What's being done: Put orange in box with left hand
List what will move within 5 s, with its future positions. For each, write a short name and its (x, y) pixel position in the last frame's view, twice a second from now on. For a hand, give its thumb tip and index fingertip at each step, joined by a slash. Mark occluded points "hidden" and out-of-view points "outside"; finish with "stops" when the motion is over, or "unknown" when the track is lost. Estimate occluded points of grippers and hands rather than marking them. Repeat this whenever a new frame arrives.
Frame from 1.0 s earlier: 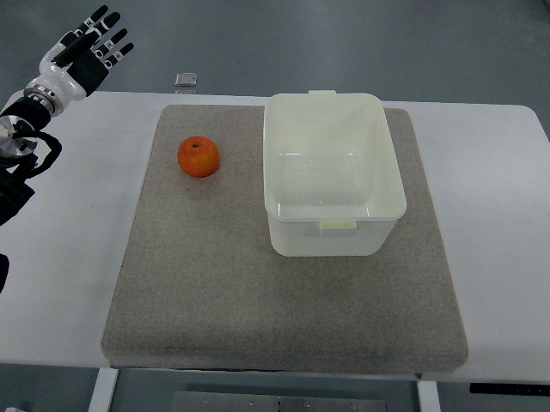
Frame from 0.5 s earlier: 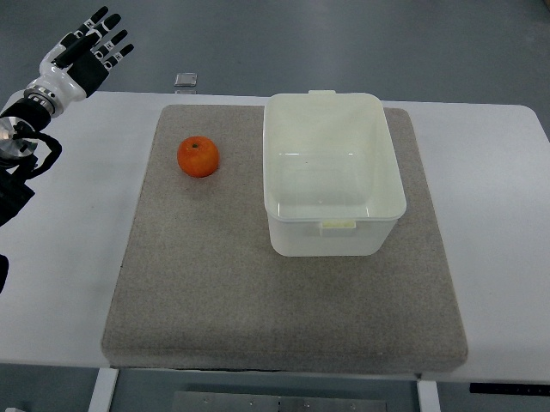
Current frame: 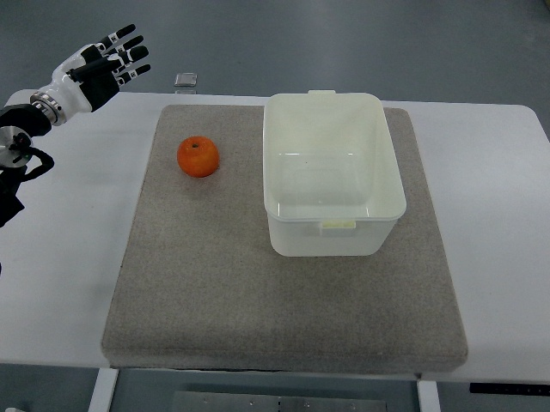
orange: (198, 156) (198, 156) (198, 156) (198, 156) (198, 156) (197, 158) (205, 129) (220, 78) (274, 87) (310, 138) (319, 153)
black and white robot hand: (146, 51)/(133, 27) (152, 88)/(144, 43) (153, 116)/(163, 54) (170, 136)/(188, 75) (184, 173)/(217, 118) (189, 178)/(217, 139) (199, 152)/(227, 116) (214, 106)/(244, 64) (264, 117)/(303, 76) (297, 165)/(339, 131) (303, 171)/(356, 128)

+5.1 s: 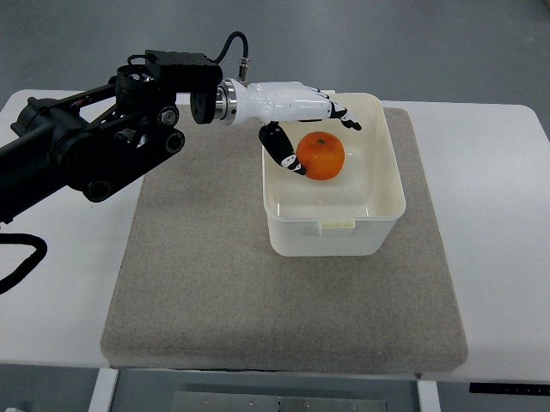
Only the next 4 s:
orange: (321, 155) (293, 231) stops
black and white robot hand: (304, 173)/(359, 128) (312, 166)/(373, 97) (284, 88)/(293, 26) (222, 50)/(209, 1) (177, 46)/(164, 13) (154, 49)/(144, 32) (146, 54)/(137, 43) (149, 42)/(140, 30) (148, 38)/(138, 26)

